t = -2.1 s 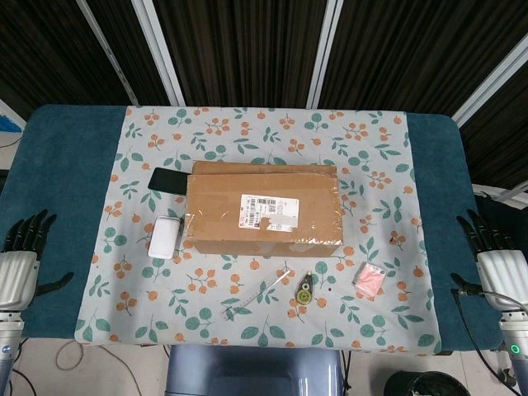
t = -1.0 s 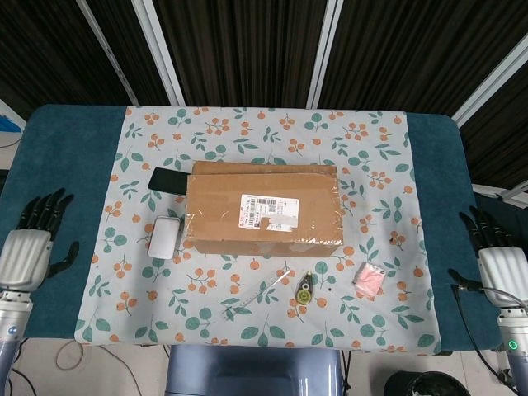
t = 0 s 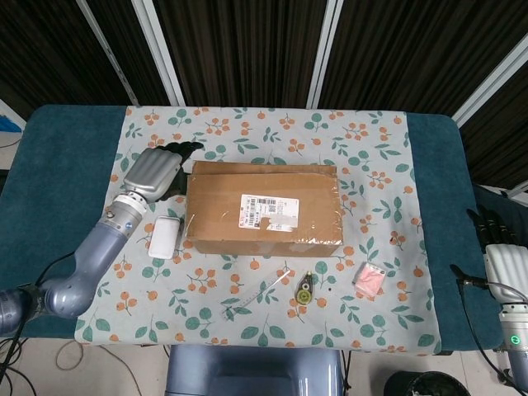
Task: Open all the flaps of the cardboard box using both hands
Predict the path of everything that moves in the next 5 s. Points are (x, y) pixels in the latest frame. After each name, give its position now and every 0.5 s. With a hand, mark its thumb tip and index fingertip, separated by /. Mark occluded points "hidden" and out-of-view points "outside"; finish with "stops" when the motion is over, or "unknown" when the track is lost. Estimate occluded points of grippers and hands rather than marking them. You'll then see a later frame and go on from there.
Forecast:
brown cardboard box: (264, 210) (264, 210) (264, 210) (265, 210) (265, 212) (263, 220) stops
left robot hand: (189, 177)/(203, 146) (210, 179)/(229, 157) (221, 179)/(238, 171) (232, 189)/(252, 182) (245, 226)/(271, 218) (236, 257)/(267, 229) (158, 232)/(159, 170) (81, 255)/(59, 198) (76, 252)/(47, 196) (75, 250)/(44, 194) (73, 247)/(39, 191)
right robot hand: (451, 266)/(468, 210) (452, 265)/(469, 210) (450, 265)/(467, 210) (449, 265)/(465, 211) (448, 266)/(464, 211) (448, 266)/(464, 212) (446, 265)/(460, 208) (406, 243)/(410, 184) (344, 239)/(340, 180) (331, 235)/(328, 178) (322, 231)/(320, 175)

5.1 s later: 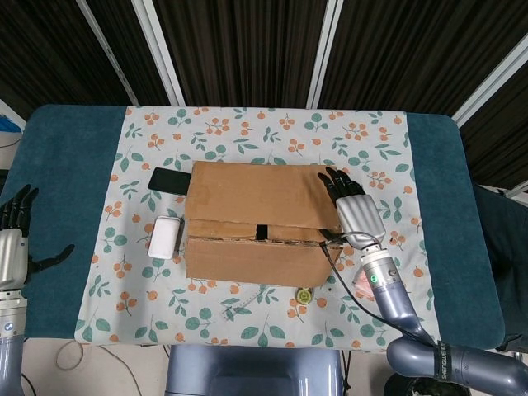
brown cardboard box: (263, 222) (263, 222) (263, 216) (263, 208) (263, 211) (263, 222) stops
left robot hand: (73, 246)/(38, 190) (73, 247)/(39, 191) (74, 247)/(40, 191) (75, 247)/(41, 191) (76, 247)/(41, 191) (82, 250)/(54, 193) (98, 243)/(92, 189) (140, 213)/(159, 171) (191, 214)/(223, 186) (226, 214)/(256, 196) (248, 217)/(272, 203)
right robot hand: (321, 230)/(318, 174) (321, 209)/(315, 154) (316, 168)/(312, 116) (315, 137)/(312, 84) (309, 130)/(303, 75) (353, 158)/(356, 105) (445, 225)/(460, 170) (462, 247)/(479, 194) (461, 247)/(482, 196) stops

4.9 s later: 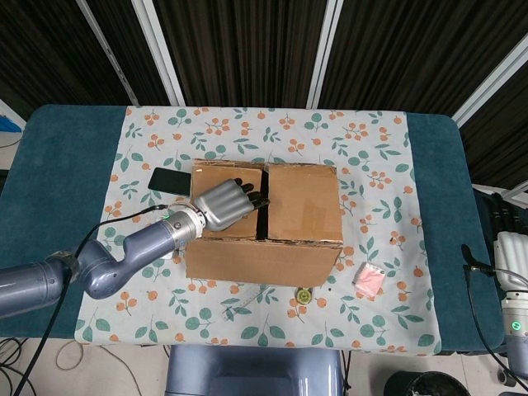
brown cardboard box: (263, 222) (263, 222) (263, 222) (262, 223) (260, 224) (259, 224) (258, 224) (258, 224) (254, 222) (246, 220) (252, 224)
left robot hand: (244, 215)/(269, 202) (253, 223)/(275, 212) (255, 226)/(275, 217) (256, 228)/(277, 220) (256, 228)/(277, 220) (249, 219)/(272, 208) (236, 213)/(261, 200) (225, 213)/(250, 199) (192, 212)/(218, 196) (146, 211)/(173, 193) (102, 222)/(120, 197)
right robot hand: (464, 245)/(484, 196) (464, 245)/(484, 196) (463, 245)/(483, 197) (463, 244)/(482, 197) (465, 244)/(482, 197) (462, 244)/(478, 198) (459, 245)/(475, 200) (458, 245)/(473, 201) (457, 245)/(471, 201) stops

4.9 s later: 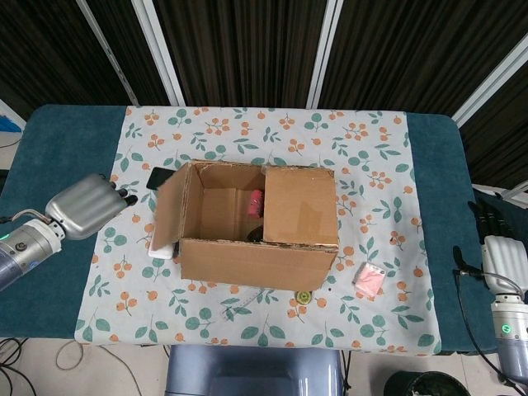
brown cardboard box: (252, 224) (252, 224) (252, 224) (252, 224) (252, 224) (252, 224) (252, 224) (253, 223) (255, 220) (267, 210) (284, 207)
Pepsi bottle: (271, 229) (271, 229) (271, 229) (271, 229) (271, 229) (271, 229) (271, 229) (272, 228) (274, 226) (284, 216) (292, 206)
small pink bottle: (257, 204) (257, 204) (257, 204) (257, 204) (257, 204) hidden (257, 204) (257, 204) (258, 202) (265, 198) (274, 195)
round pink-lidded cup: hidden hidden hidden hidden hidden hidden hidden hidden hidden (328, 222) (343, 220)
left robot hand: (111, 217)/(136, 199) (75, 237)/(75, 193) (50, 252)/(30, 198) (44, 256)/(17, 205) (47, 256)/(20, 205) (49, 256)/(22, 205) (48, 255)/(22, 204) (50, 255)/(22, 204) stops
right robot hand: (455, 247)/(469, 202) (450, 245)/(464, 198) (417, 223)/(417, 179) (331, 213)/(316, 186) (252, 230)/(236, 216) (250, 234)/(235, 213) (265, 228)/(250, 202) (275, 222)/(258, 185) (289, 212)/(272, 171) (313, 199)/(298, 159) (336, 194)/(320, 163)

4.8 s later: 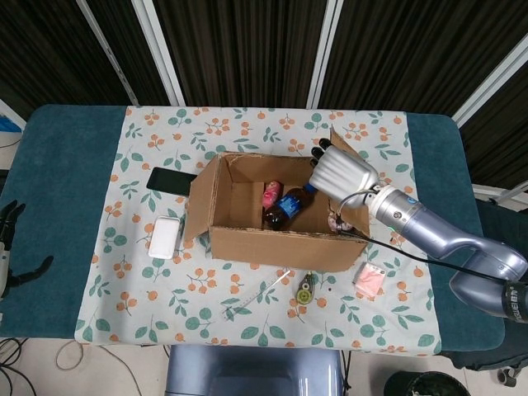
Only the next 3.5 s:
brown cardboard box: (280, 207) (292, 207) (298, 208) (299, 208) (306, 207) (316, 206) (317, 207) (304, 209)
Pepsi bottle: (290, 206) (298, 205) (306, 209) (313, 215) stops
small pink bottle: (271, 195) (280, 194) (286, 194) (291, 196) stops
round pink-lidded cup: (341, 220) (348, 219) (352, 217) stops
left robot hand: (52, 257)/(25, 205) (52, 258)/(25, 206) (52, 258)/(26, 206) (53, 259)/(27, 206) (54, 259)/(28, 207) (55, 260)/(29, 207) (55, 263)/(32, 209) (56, 271)/(35, 214)
right robot hand: (329, 195)/(313, 163) (349, 194)/(333, 164) (365, 194)/(349, 162) (379, 193)/(362, 154) (406, 193)/(387, 155) (439, 196)/(422, 164) (464, 207)/(448, 174) (469, 222)/(453, 172)

